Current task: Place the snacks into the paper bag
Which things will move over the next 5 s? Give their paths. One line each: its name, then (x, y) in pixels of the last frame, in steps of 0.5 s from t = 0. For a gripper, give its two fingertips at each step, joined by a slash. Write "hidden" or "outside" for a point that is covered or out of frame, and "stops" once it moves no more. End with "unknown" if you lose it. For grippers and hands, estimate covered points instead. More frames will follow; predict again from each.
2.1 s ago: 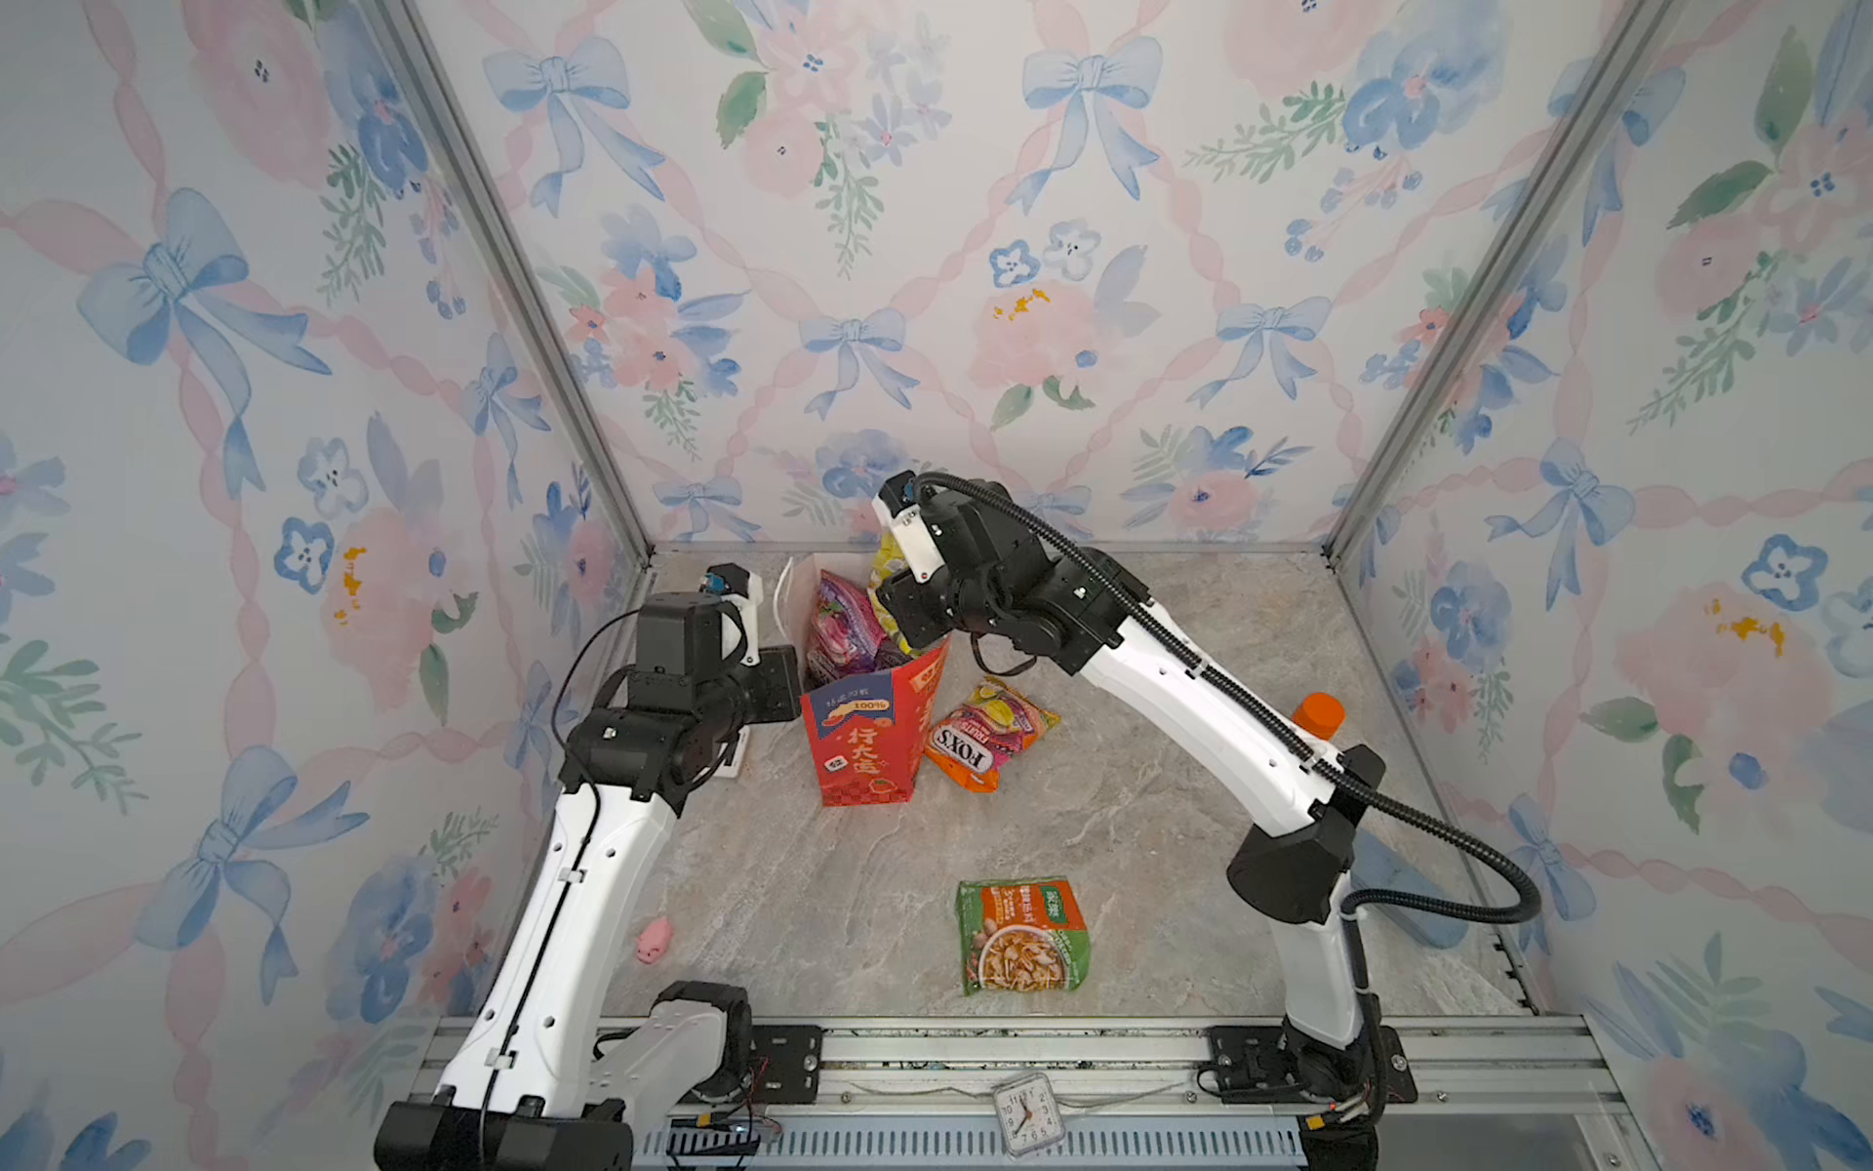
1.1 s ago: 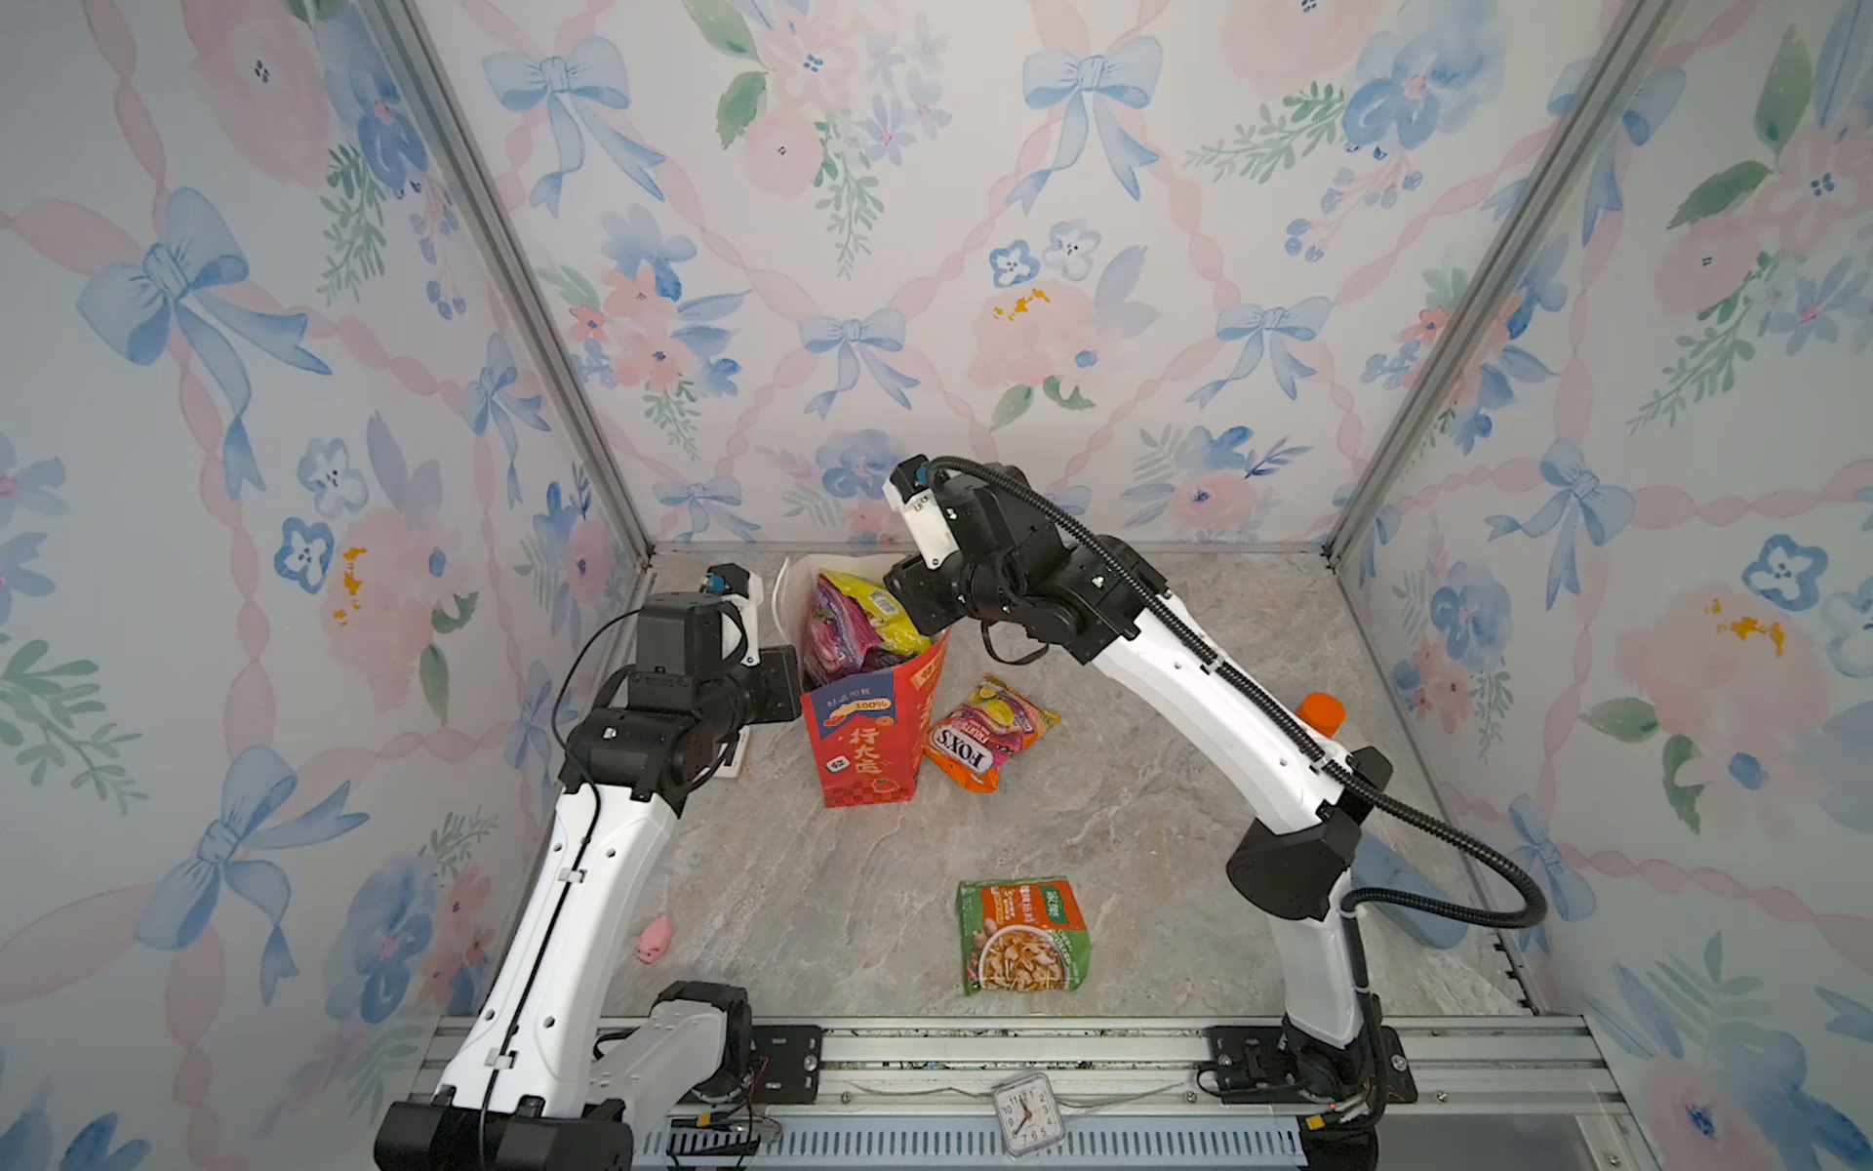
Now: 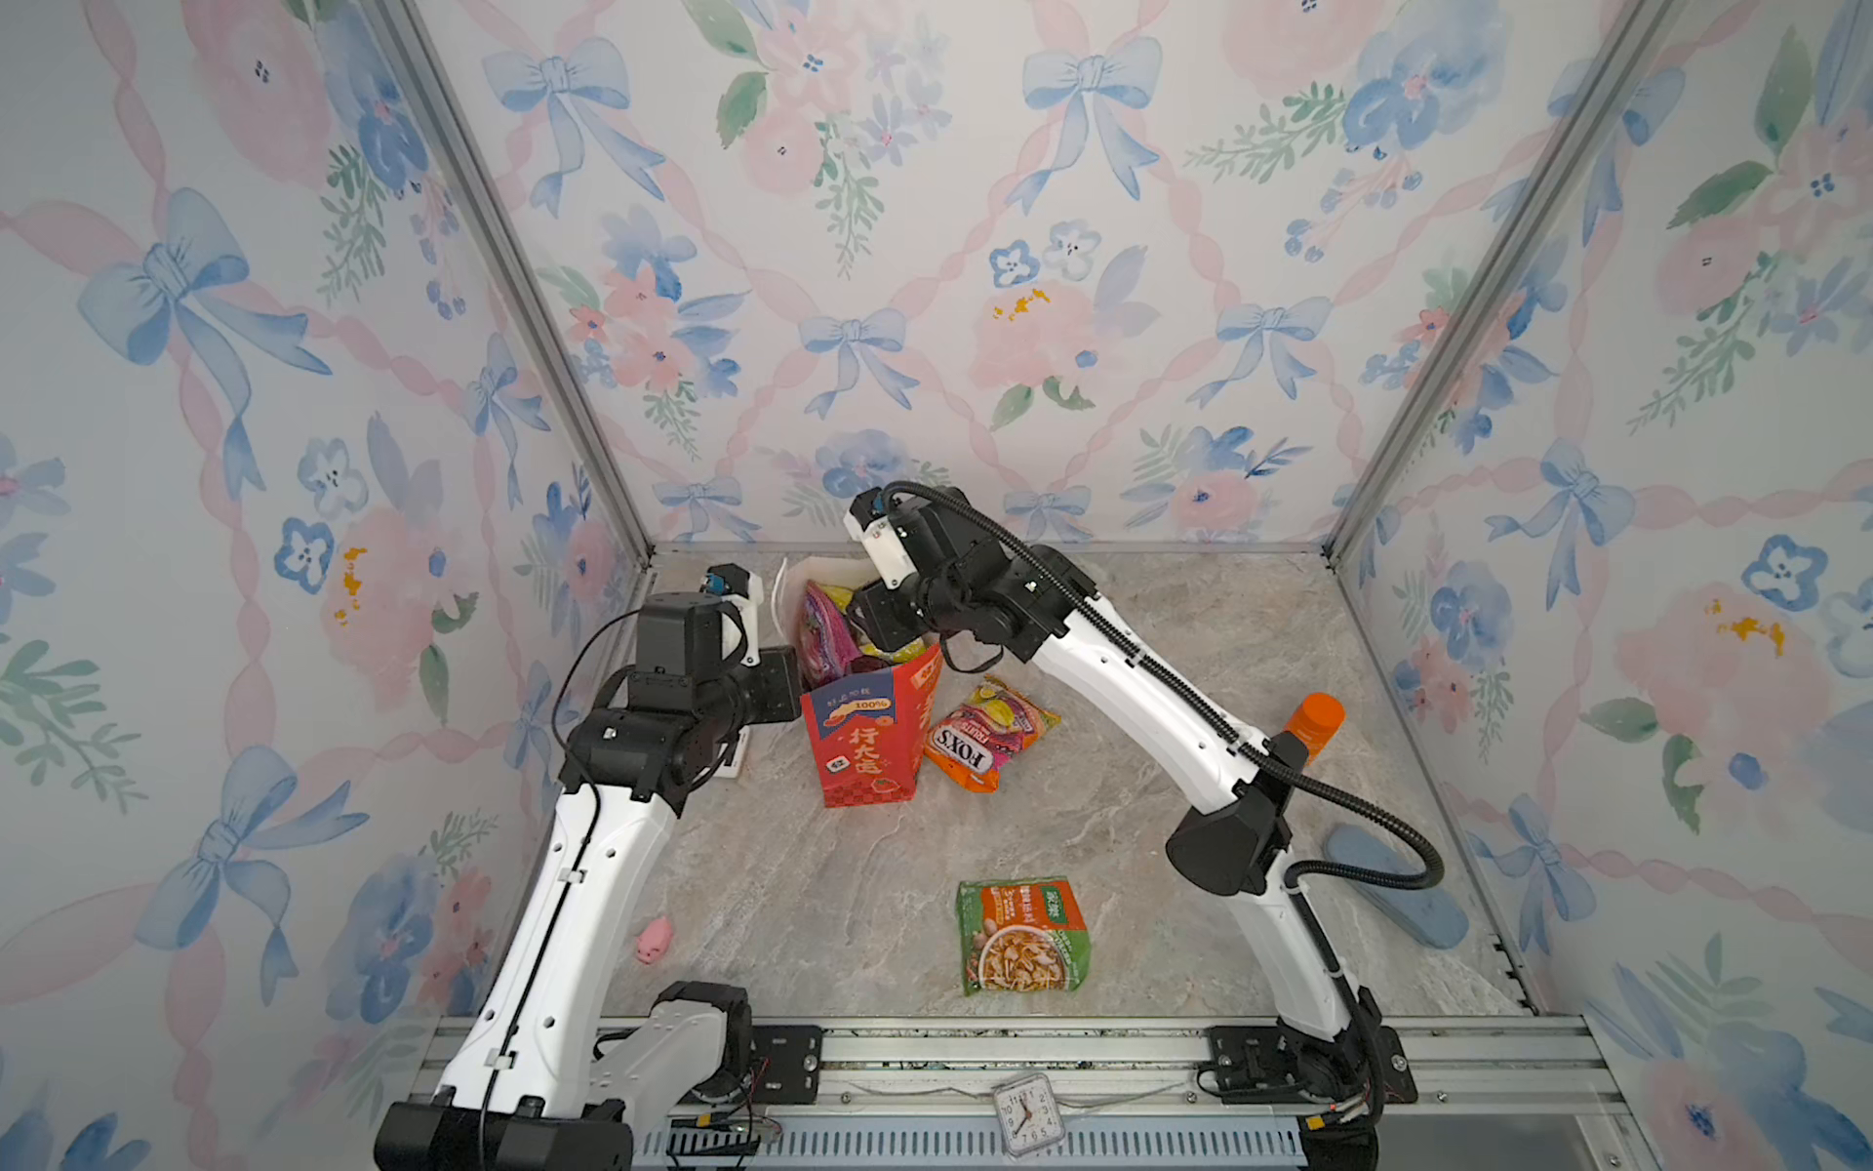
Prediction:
orange Fox's candy bag: (989, 732) (989, 732) (989, 732) (989, 732) (989, 732) (985, 732) (981, 734) (1013, 700) (1010, 578) (927, 527) (908, 547)
robot's right gripper: (848, 612)/(877, 596) (980, 583)/(1039, 569) (1068, 677)/(1125, 696) (1042, 687)/(1088, 703) (1018, 686)/(1059, 701) (1007, 704)/(1038, 715) (1014, 725)/(1027, 730) (1025, 684)/(1027, 685) (1028, 561)/(1032, 561) (948, 493)/(951, 491) (912, 562)/(916, 560)

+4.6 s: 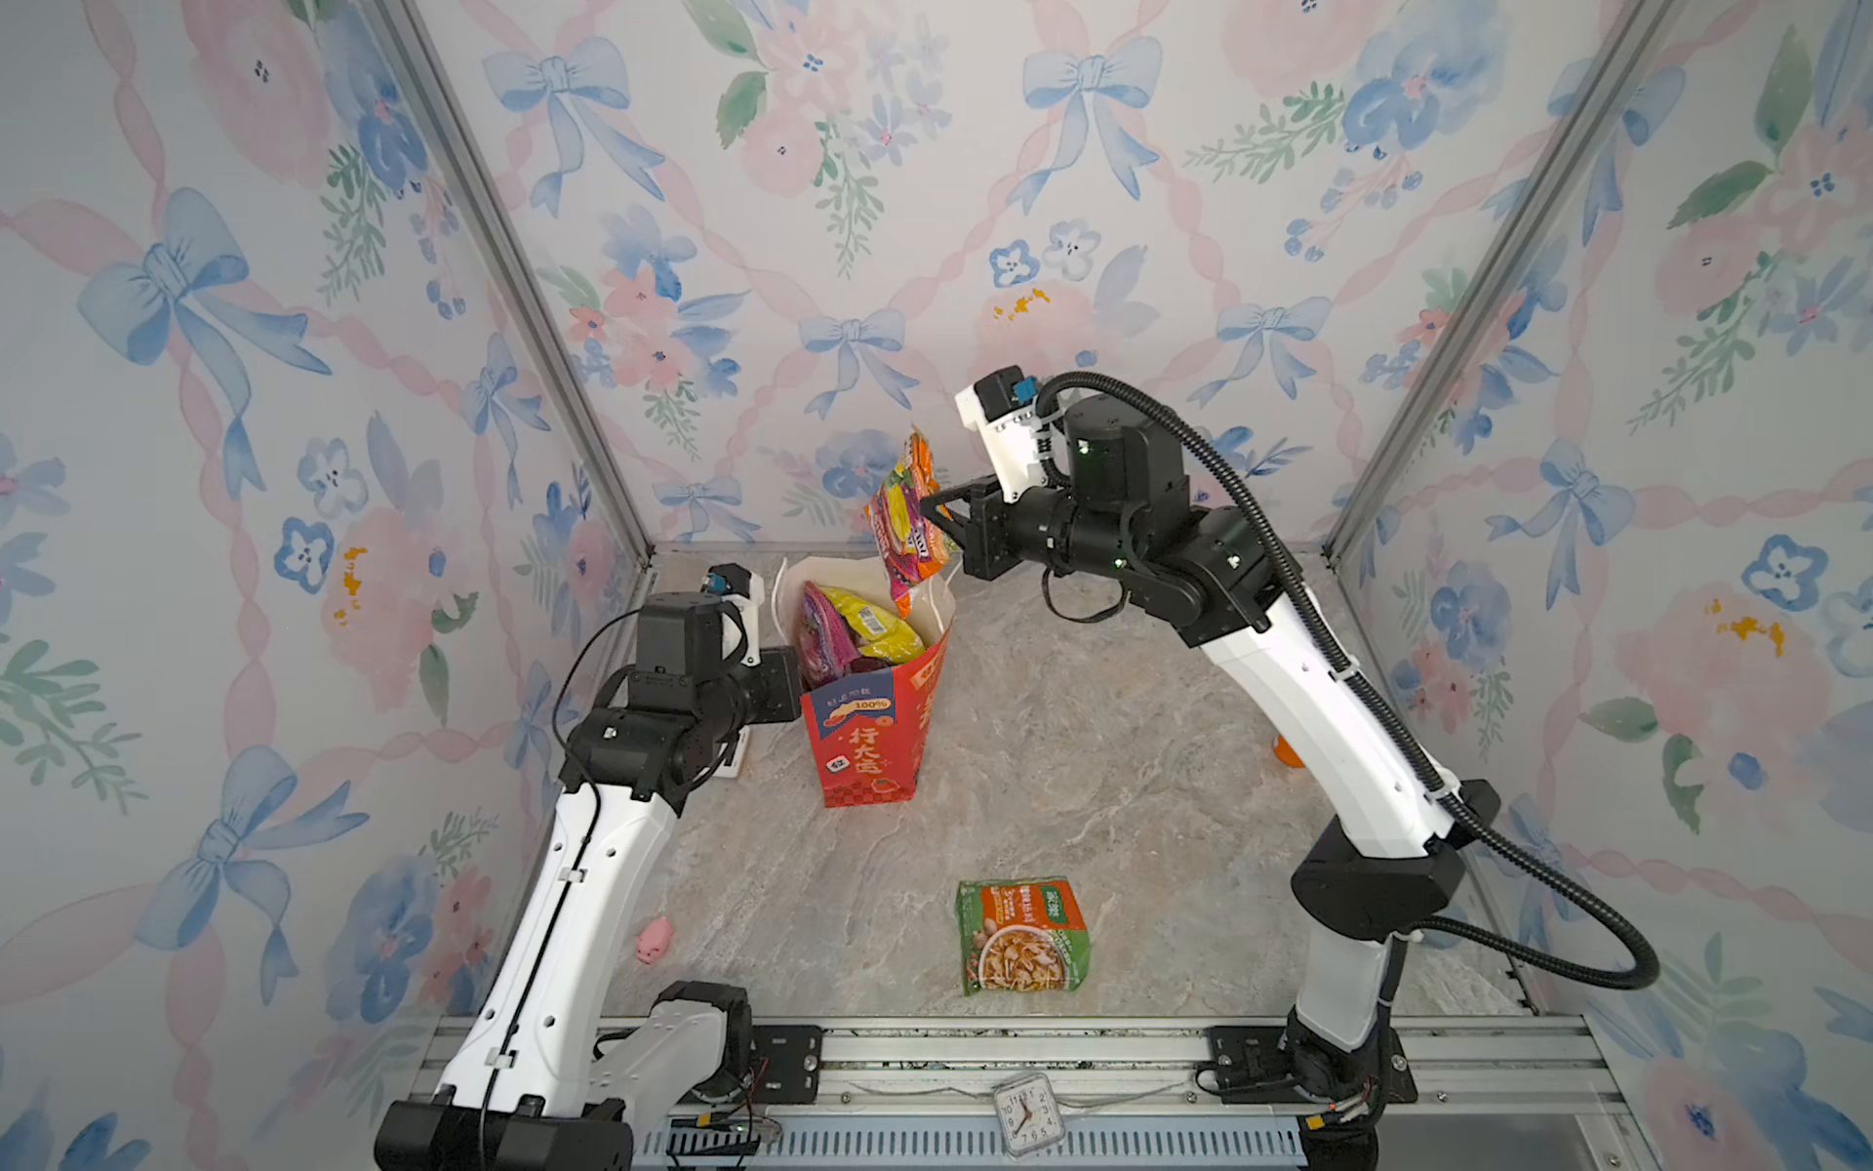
orange Fox's candy bag: (907, 521) (909, 553) (910, 585) (904, 621) stops
green and orange food packet: (1021, 934) (1021, 934) (1021, 934) (1021, 934) (1021, 934) (1021, 934) (1021, 934) (1021, 933) (1013, 921) (1004, 900) (993, 874)
robot's right gripper: (924, 505)/(928, 503) (917, 564)/(921, 561) (921, 580)/(924, 578) (889, 626)/(892, 623) (863, 640)/(889, 621) (891, 604)/(958, 561) (1005, 825)/(1072, 788) (1035, 930)/(1097, 896) (1038, 952)/(1098, 915) (1022, 890)/(1076, 856) (994, 858)/(1045, 825)

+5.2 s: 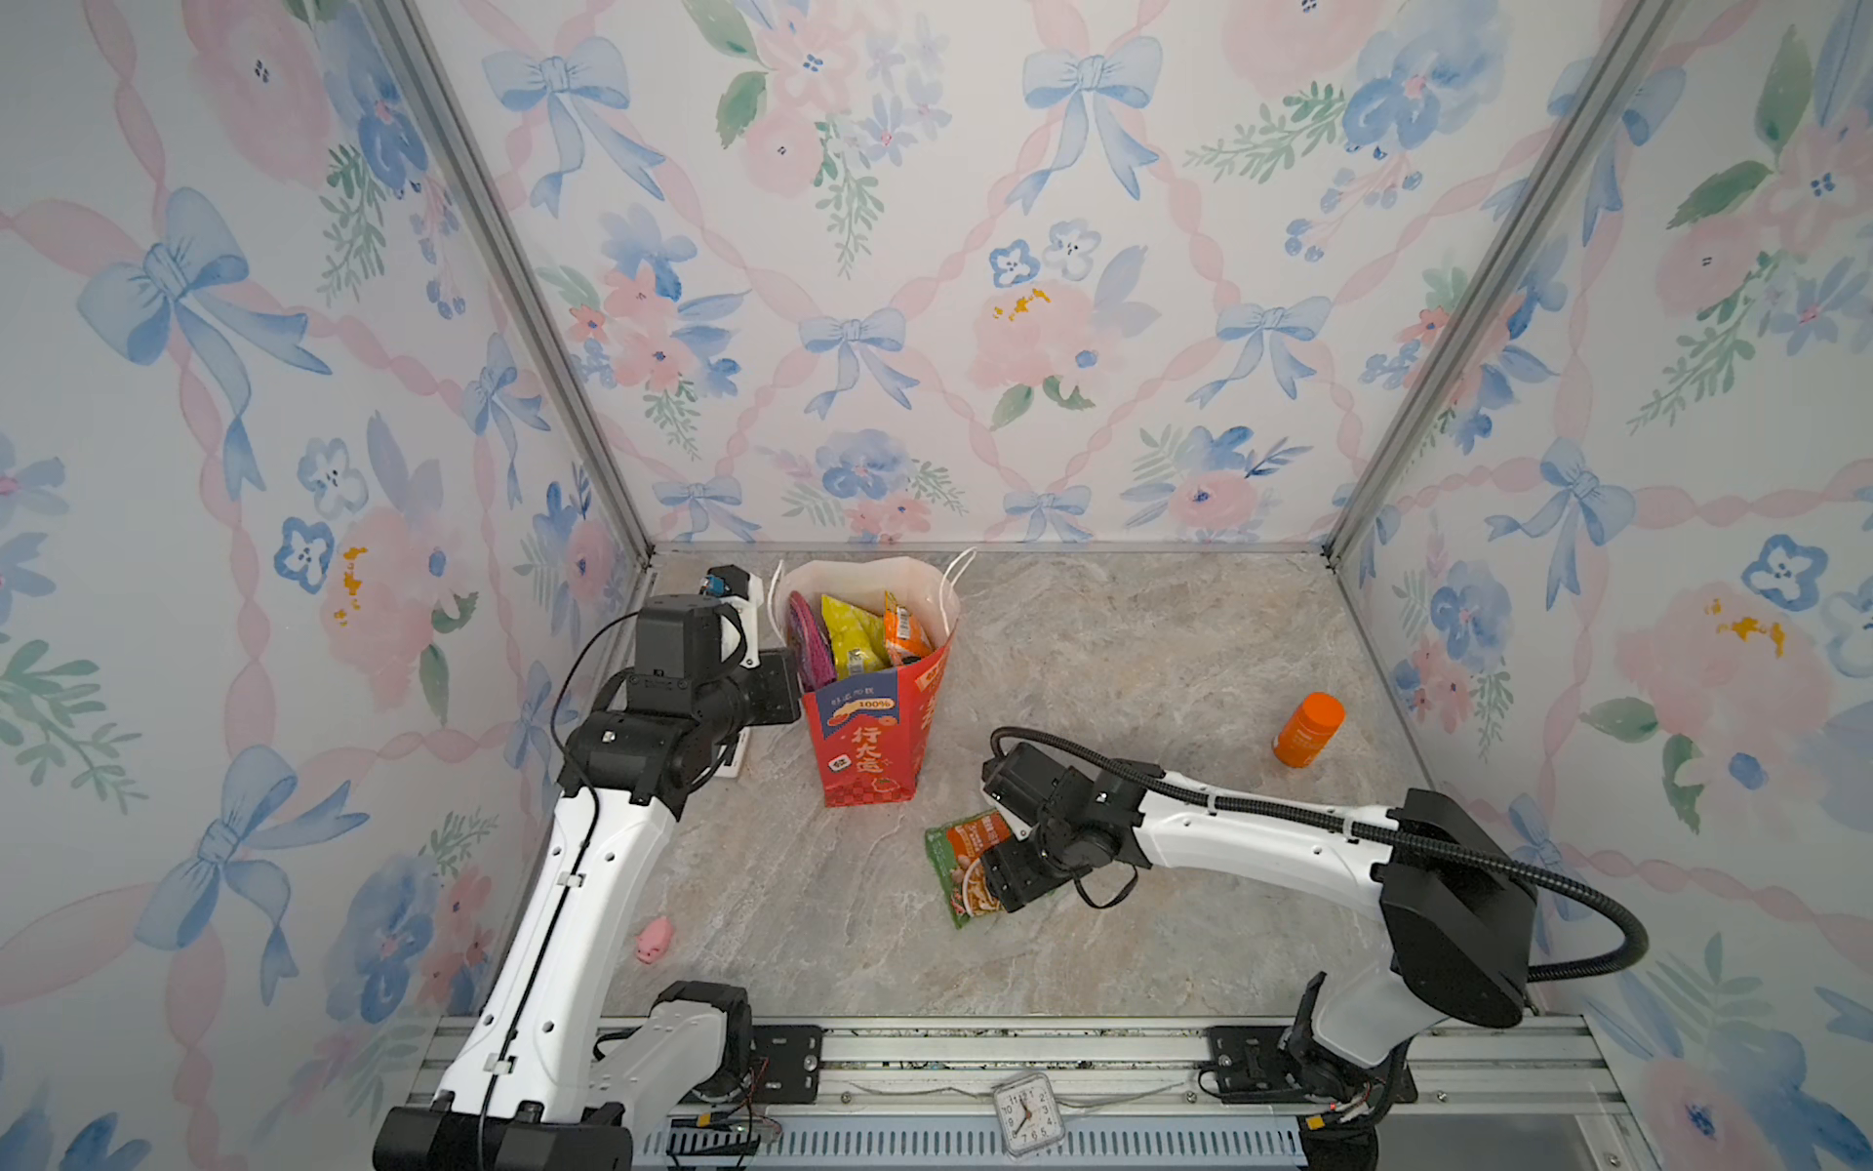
green and orange food packet: (989, 864) (989, 864) (980, 849) (982, 837) (983, 831) (982, 831) (980, 828) (975, 826) (971, 822) (976, 802) (1000, 746)
robot's right gripper: (990, 890)/(1040, 862) (1001, 923)/(1050, 901) (1002, 877)/(1049, 862) (1000, 815)/(1045, 799) (1022, 827)/(1062, 826) (1022, 830)/(1061, 838) (999, 817)/(1035, 824) (992, 808)/(1026, 814) (998, 804)/(1012, 806) (1011, 793)/(1012, 793) (1018, 724)/(1020, 724)

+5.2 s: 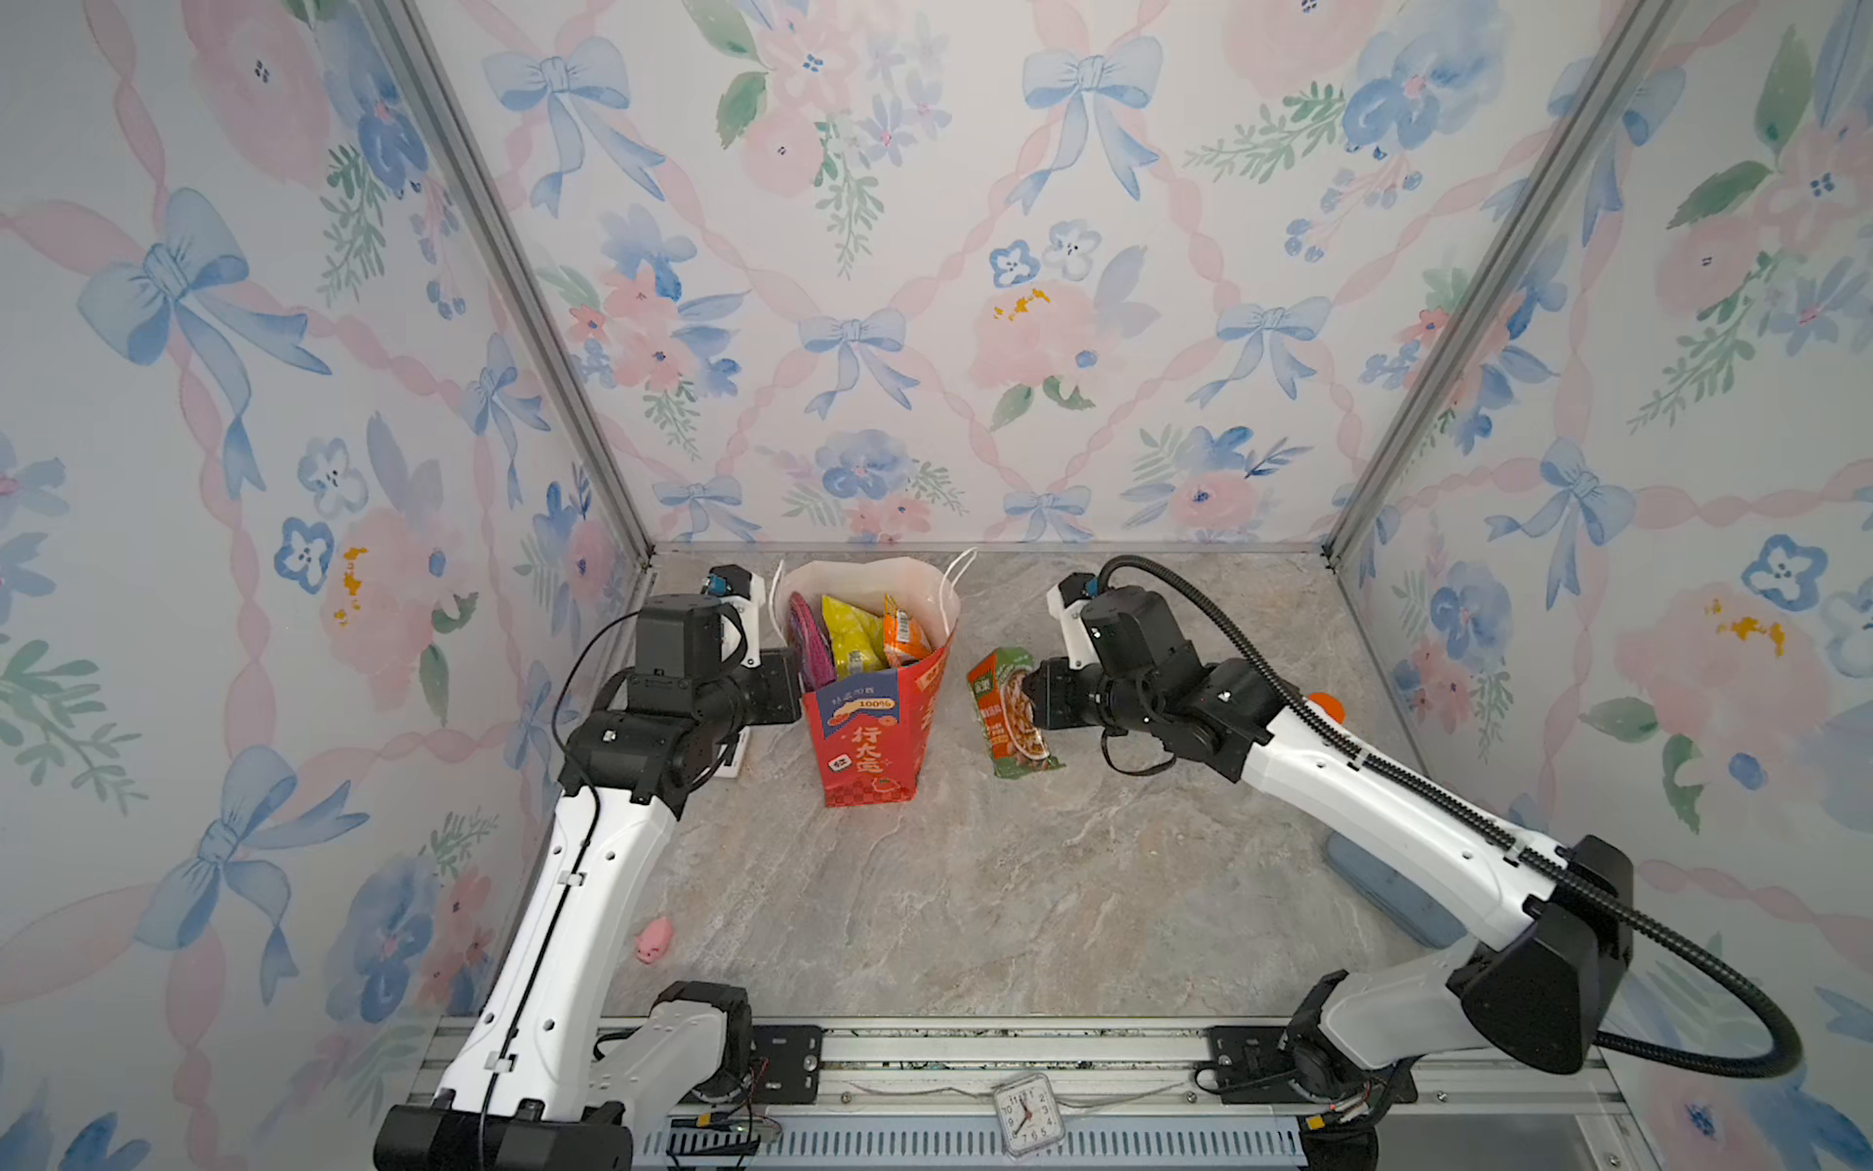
green and orange food packet: (1016, 711) (1007, 577) (893, 536) (858, 588) (862, 614) (866, 621) stops
robot's left gripper: (796, 663)/(796, 663) (796, 663)/(796, 663) (796, 663)/(796, 663) (796, 663)/(796, 663) (796, 663)/(796, 663) (796, 663)/(796, 663) (798, 662)/(798, 662) (798, 662)/(798, 662) (798, 661)/(798, 661) (778, 661)/(817, 657) (746, 651)/(821, 643)
robot's right gripper: (1026, 684)/(1028, 684) (1023, 562)/(1025, 561) (911, 513)/(913, 513) (854, 564)/(856, 564) (867, 579)/(898, 574) (854, 582)/(891, 560) (860, 623)/(890, 601) (863, 632)/(891, 616) (863, 575)/(914, 547) (974, 581)/(1046, 550) (1058, 590)/(1133, 569)

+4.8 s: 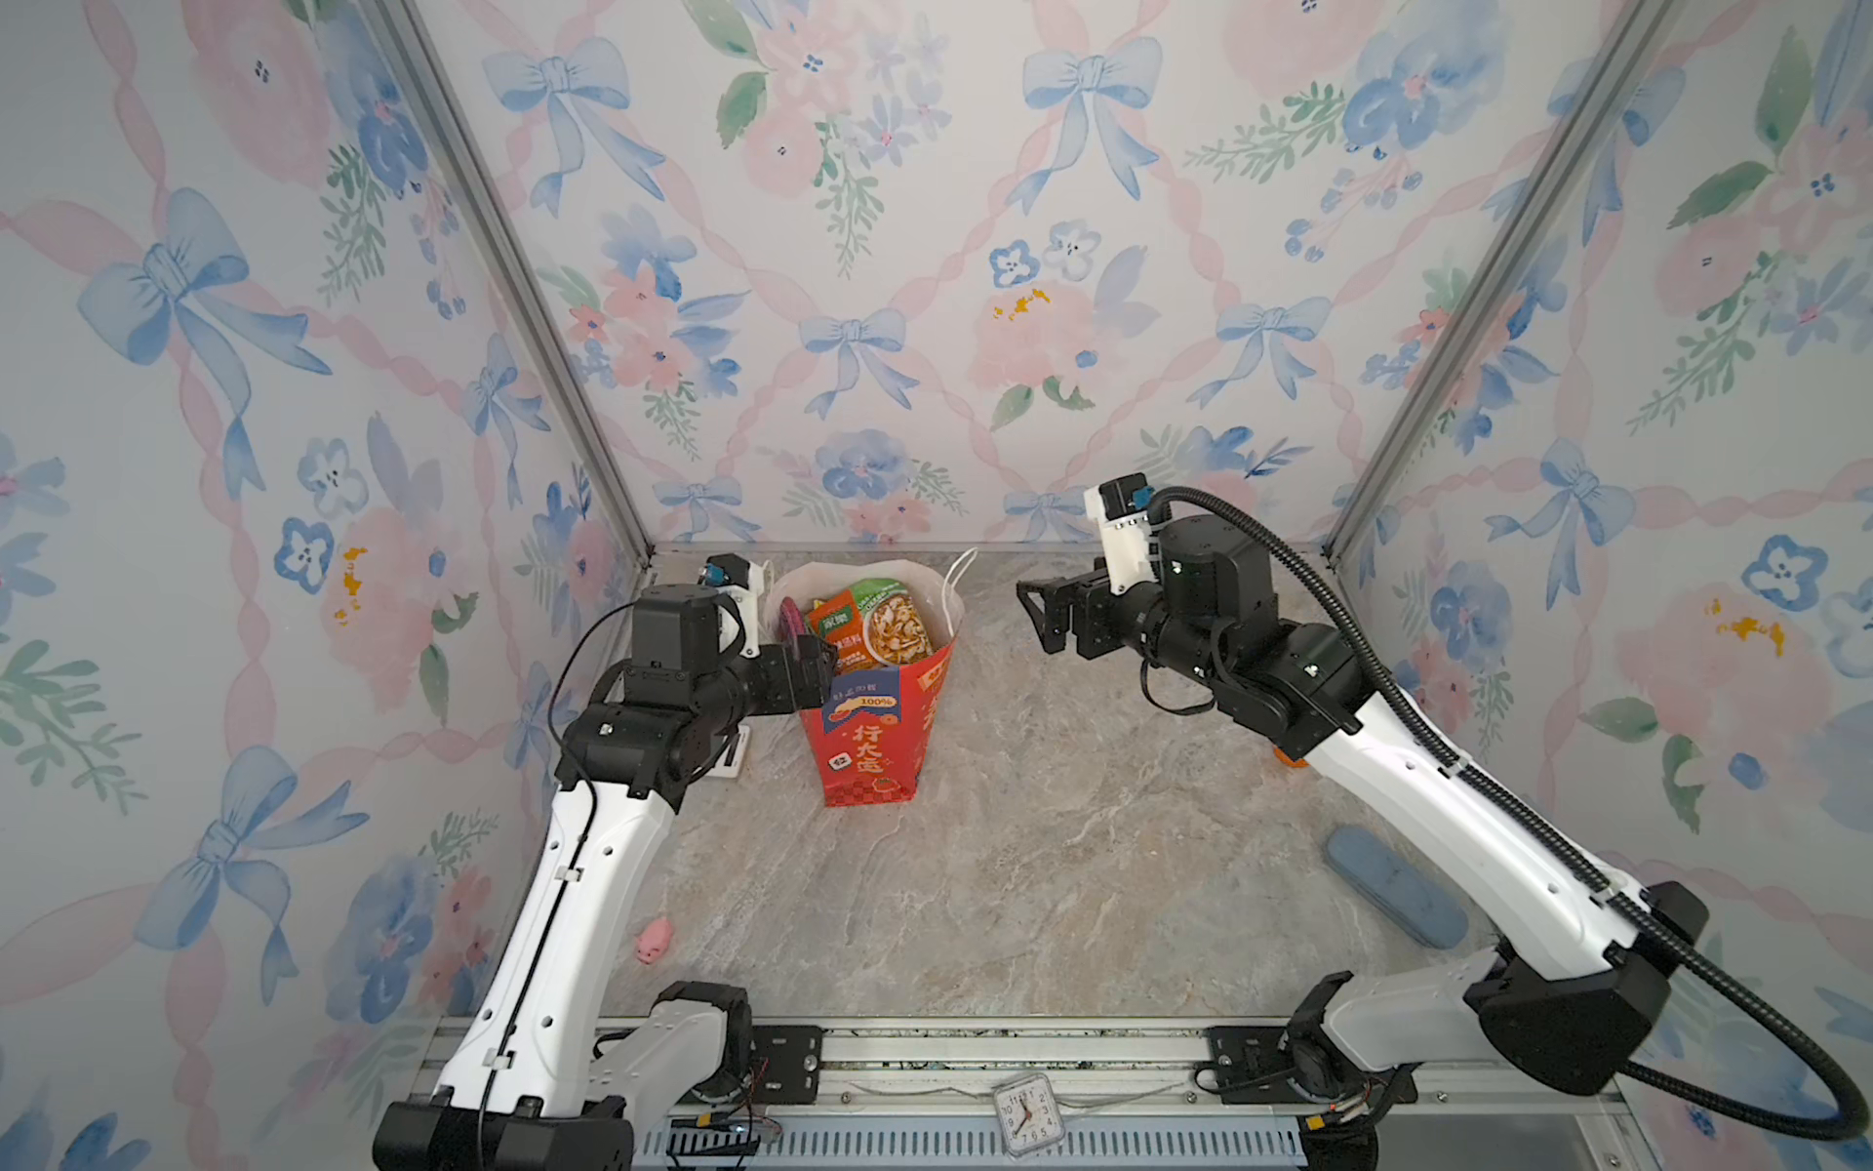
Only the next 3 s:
robot's left gripper: (761, 657)/(833, 648) (694, 656)/(777, 651) (667, 743)/(740, 716) (642, 777)/(714, 744) (679, 758)/(748, 739) (699, 722)/(766, 712) (722, 713)/(790, 710)
robot's right gripper: (1021, 586)/(1095, 563) (1104, 644)/(1181, 628) (1206, 729)/(1289, 730) (1218, 724)/(1296, 729) (1210, 711)/(1286, 713) stops

